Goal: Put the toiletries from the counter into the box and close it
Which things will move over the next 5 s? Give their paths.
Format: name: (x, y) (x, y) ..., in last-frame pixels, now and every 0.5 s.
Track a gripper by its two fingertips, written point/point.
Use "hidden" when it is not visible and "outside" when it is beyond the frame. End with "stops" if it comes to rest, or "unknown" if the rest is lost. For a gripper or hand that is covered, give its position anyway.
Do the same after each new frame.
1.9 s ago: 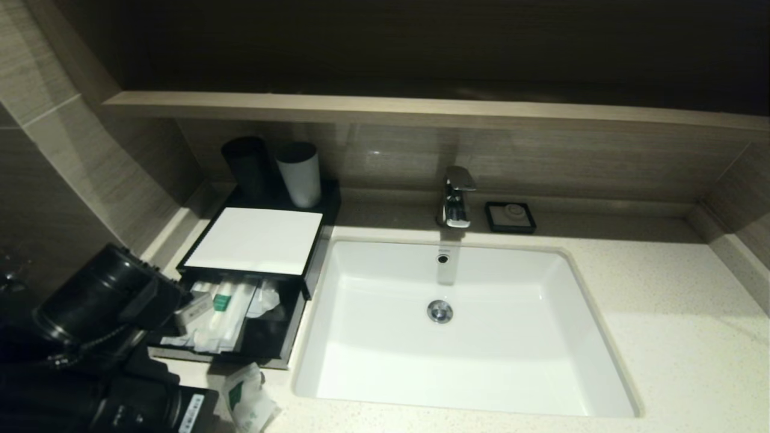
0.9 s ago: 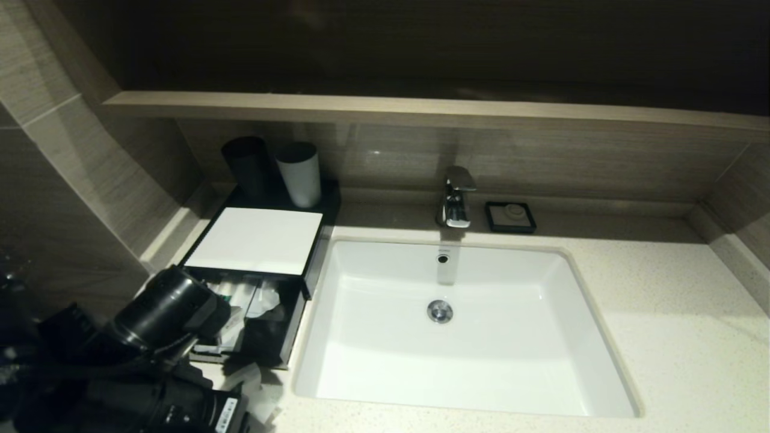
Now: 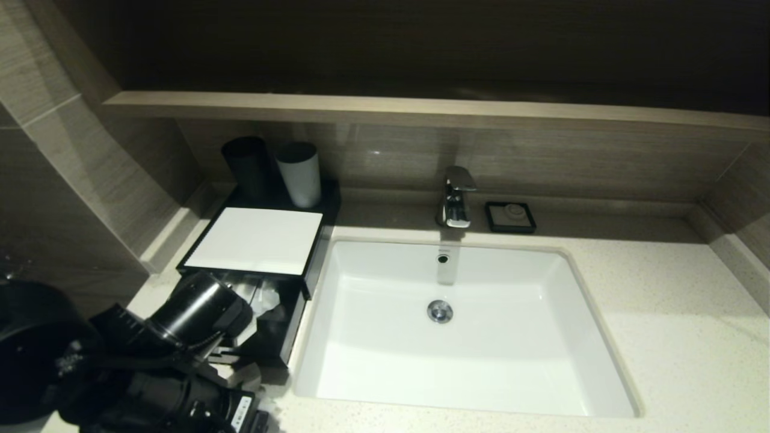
white toiletry packet with green label: (249, 401) (249, 401) (249, 401) (249, 401) (247, 398) (231, 382) (219, 362) (247, 323) (260, 310) stops
robot's left gripper: (204, 416)/(274, 432) (208, 411)/(277, 427) (214, 404)/(283, 417) (214, 397)/(283, 410) (228, 393)/(260, 400) (226, 395)/(230, 397) (216, 365)/(219, 366) (241, 311)/(245, 311) (253, 305)/(256, 304) (250, 308)/(253, 307) (248, 311)/(254, 311)

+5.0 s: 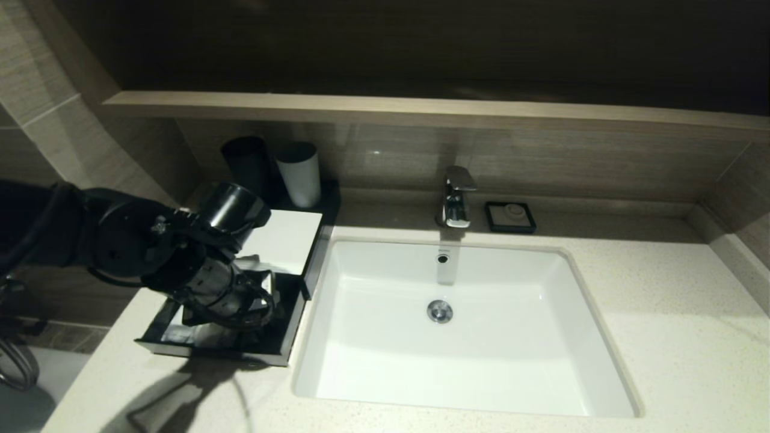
robot's left gripper: (248, 311)/(254, 311) (227, 310)/(271, 303) (216, 296)/(275, 284) (218, 292)/(269, 282) (244, 288)/(245, 288) (247, 290)/(249, 290) (252, 291)/(254, 291) (254, 285)/(255, 284) (247, 274)/(248, 274) (213, 293)/(215, 293) (185, 353)/(187, 353)

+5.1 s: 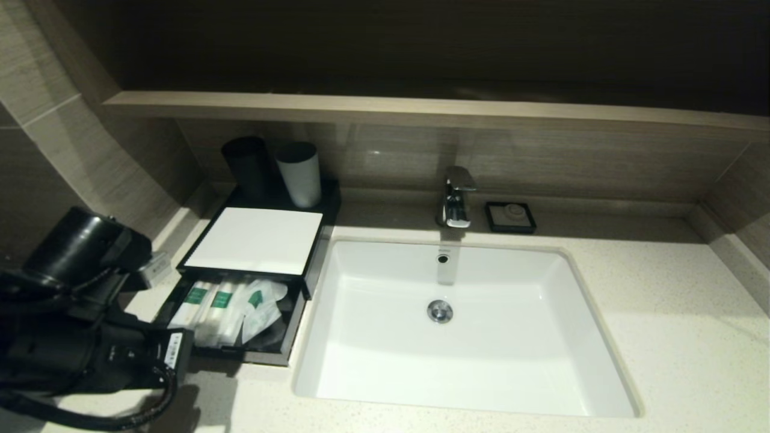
white toiletry packet with green label: (260, 309) (260, 309) (260, 309) (260, 309) (261, 309) (263, 306) (267, 297) (272, 287) (274, 278) hidden hidden
black box drawer: (229, 314) (229, 314) (229, 314) (229, 314) (229, 313) (233, 305) (239, 293) (245, 282) (249, 272) (252, 266) (255, 261)
robot's left gripper: (180, 363)/(182, 363) (180, 383)/(182, 383) (189, 387)/(191, 387) (194, 386)/(196, 386) (209, 368)/(210, 368) (217, 352)/(219, 352) (221, 333)/(223, 333) (227, 317)/(229, 317) (235, 310)/(237, 310) (240, 304)/(242, 304) (245, 294)/(246, 294)

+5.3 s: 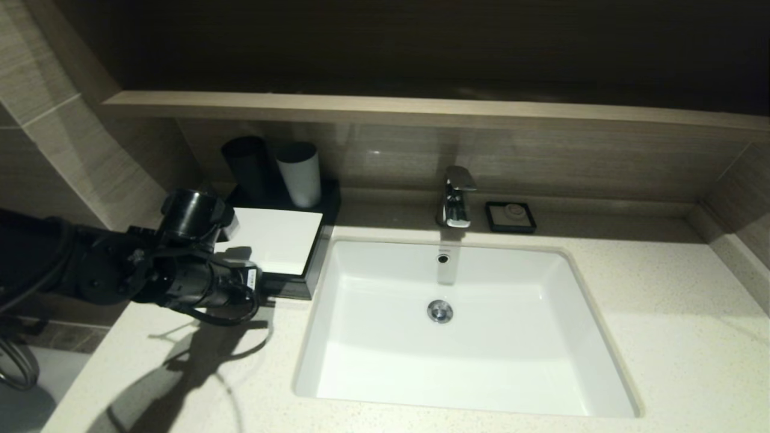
robot's left gripper: (246, 293)/(247, 293) (242, 286)/(243, 286) (225, 293)/(226, 293) (202, 288)/(204, 288) (121, 291)/(124, 290) (52, 324)/(55, 324) (4, 356)/(6, 356) outside outside outside outside

